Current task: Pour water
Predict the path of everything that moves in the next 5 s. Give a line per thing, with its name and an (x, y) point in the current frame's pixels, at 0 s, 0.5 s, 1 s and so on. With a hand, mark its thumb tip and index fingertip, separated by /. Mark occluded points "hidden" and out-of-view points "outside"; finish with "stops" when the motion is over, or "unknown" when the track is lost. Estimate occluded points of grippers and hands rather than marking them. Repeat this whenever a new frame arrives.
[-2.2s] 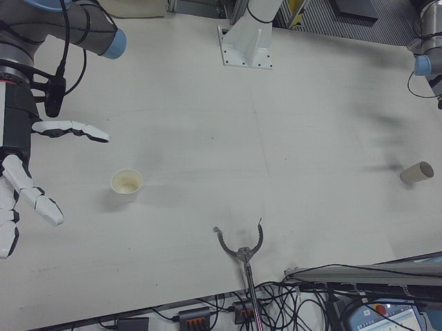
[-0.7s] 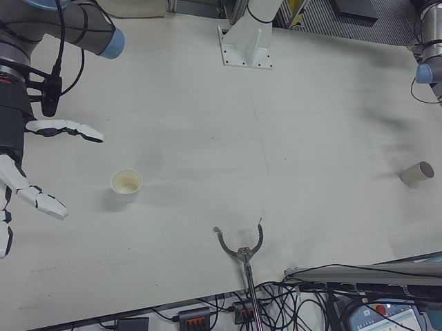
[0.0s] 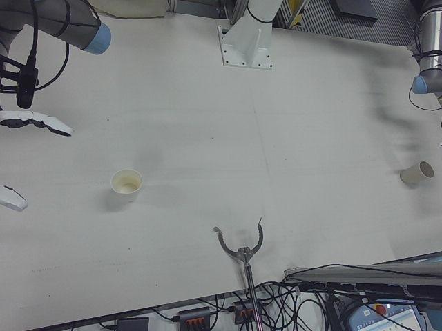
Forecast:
beige paper cup: (417, 172) (417, 172) (417, 172) (417, 172) (417, 172) (416, 173) (414, 174) (414, 174) (416, 172) (421, 169) (426, 166)
left robot hand: (72, 134)/(26, 207) (72, 133)/(26, 208) (72, 133)/(26, 210) (72, 134)/(27, 209) (72, 136)/(29, 209) (71, 136)/(26, 210) (69, 136)/(23, 212) (67, 139)/(21, 214) (73, 145)/(26, 220) (89, 155)/(41, 230) (104, 165)/(56, 241)
right robot hand: (439, 145)/(441, 185) (428, 150)/(441, 189) (418, 155)/(441, 193) (412, 155)/(438, 194) (406, 156)/(435, 195) (404, 158)/(433, 197) (403, 160)/(429, 196) (401, 160)/(419, 187) (401, 160)/(416, 180) (405, 157)/(421, 178) (409, 155)/(427, 175)

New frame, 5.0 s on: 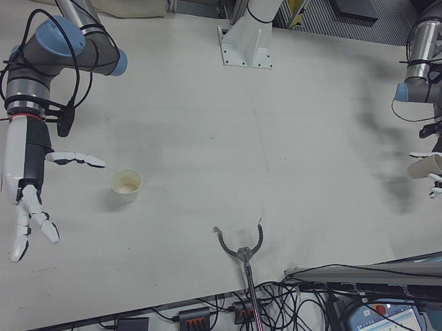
left robot hand: (105, 165)/(57, 241) (121, 164)/(84, 234) (137, 162)/(111, 226) (147, 161)/(127, 220) (137, 161)/(113, 220) (128, 161)/(98, 220) (128, 162)/(94, 218) (133, 163)/(98, 216) (138, 164)/(107, 214) (144, 165)/(116, 212) (150, 170)/(123, 217)

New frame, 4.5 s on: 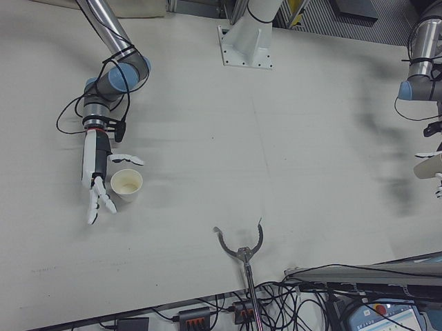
white paper cup: (127, 185) (130, 185) (131, 184) (132, 182) (132, 180) (131, 177) (167, 160) (217, 137) (248, 120) (257, 108) (262, 101)
beige paper cup: (432, 165) (432, 165) (431, 165) (430, 165) (429, 165) (398, 166) (352, 151) (306, 129) (280, 116) stops
left robot hand: (144, 164)/(115, 212) (150, 170)/(122, 217) (152, 172)/(127, 215) (152, 172)/(129, 208) (151, 172)/(132, 202) (152, 169)/(132, 201) (189, 152)/(173, 186) (239, 130)/(230, 163) (270, 112)/(271, 138) (279, 100)/(294, 110) (285, 93)/(308, 96)
right robot hand: (415, 155)/(436, 174) (415, 155)/(436, 174) (414, 155)/(435, 174) (412, 154)/(433, 174) (411, 154)/(431, 174) (381, 152)/(396, 174) (337, 139)/(345, 159) (294, 123)/(294, 137) (270, 113)/(265, 123) (269, 110)/(263, 119) (270, 108)/(264, 118)

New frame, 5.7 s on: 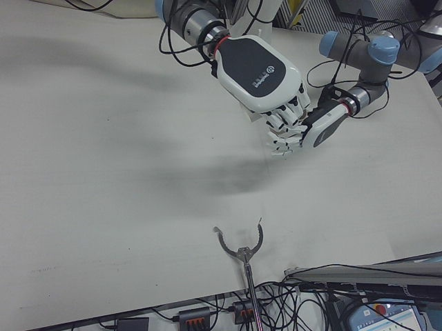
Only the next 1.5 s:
white paper cup: (260, 103) (198, 92) (144, 130) (92, 168)
beige paper cup: (290, 117) (354, 149) (386, 162) (416, 174)
left robot hand: (285, 92)/(309, 108) (227, 96)/(207, 122) (172, 132)/(148, 159) (119, 167)/(90, 196)
right robot hand: (278, 108)/(274, 125) (340, 133)/(345, 154) (379, 147)/(391, 168) (417, 161)/(435, 182)

